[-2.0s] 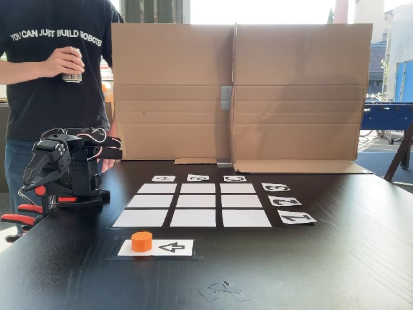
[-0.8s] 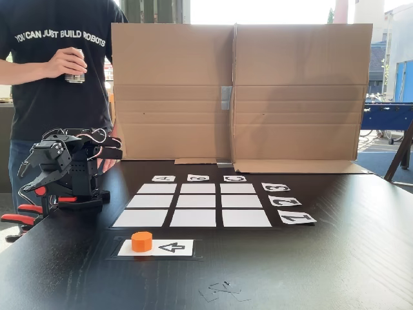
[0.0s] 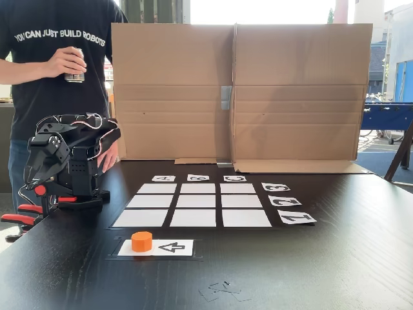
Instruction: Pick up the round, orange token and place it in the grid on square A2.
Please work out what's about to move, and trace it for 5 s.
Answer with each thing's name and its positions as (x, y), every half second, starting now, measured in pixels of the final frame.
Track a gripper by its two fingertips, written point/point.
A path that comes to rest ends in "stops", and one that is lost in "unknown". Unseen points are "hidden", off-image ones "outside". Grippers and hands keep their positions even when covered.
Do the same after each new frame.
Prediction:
gripper: (26, 188)/(26, 188) (33, 178)/(32, 177) (40, 167)/(39, 166) (68, 169)/(68, 169) (84, 191)/(84, 191) (101, 212)/(101, 212) (109, 222)/(109, 222) (115, 226)/(131, 227) (131, 227)/(155, 228) (134, 236)/(159, 241) (133, 244)/(148, 248)

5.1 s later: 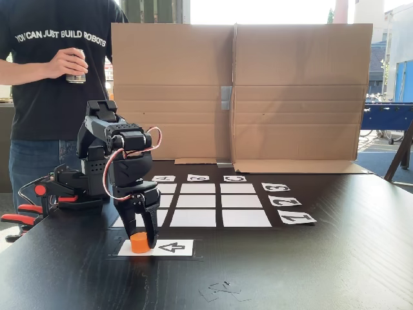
round orange token: (141, 242) (119, 242) (118, 174) (147, 160) (156, 161) (154, 171) (152, 181) (150, 190) (150, 194) stops
gripper: (134, 246)/(143, 248) (118, 246)/(126, 248) (109, 186)/(120, 183) (141, 172)/(151, 169) (153, 166)/(159, 163) (150, 178)/(154, 175) (144, 190)/(149, 187) (144, 197)/(149, 194) (144, 200)/(152, 195) (144, 198)/(161, 188) (139, 200)/(163, 190)

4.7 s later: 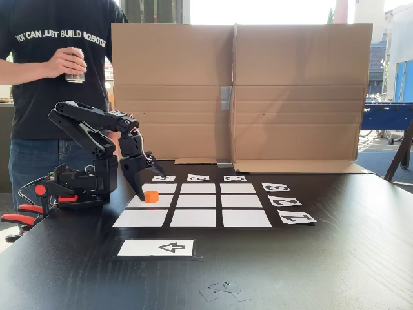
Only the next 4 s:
gripper: (143, 198)/(162, 189) (135, 198)/(166, 188) (74, 120)/(102, 89) (4, 97)/(5, 96) (18, 162)/(18, 161) (28, 184)/(28, 184) stops

